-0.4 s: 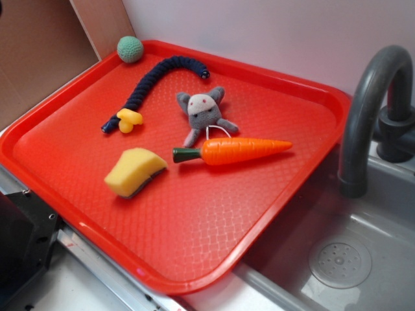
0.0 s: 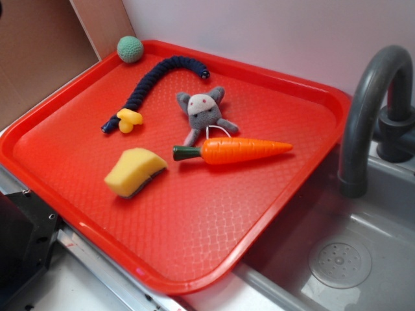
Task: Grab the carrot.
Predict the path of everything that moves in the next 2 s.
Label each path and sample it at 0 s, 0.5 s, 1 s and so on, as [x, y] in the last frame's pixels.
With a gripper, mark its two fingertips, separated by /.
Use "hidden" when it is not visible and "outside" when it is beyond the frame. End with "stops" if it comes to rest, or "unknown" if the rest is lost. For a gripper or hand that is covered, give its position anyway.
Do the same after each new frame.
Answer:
orange toy carrot: [232, 150] [232, 150] [232, 150] [234, 153] [237, 157]
robot's right gripper: outside [85, 34]/[108, 57] [171, 79]/[182, 103] [213, 138]/[222, 166] [226, 172]/[232, 203]

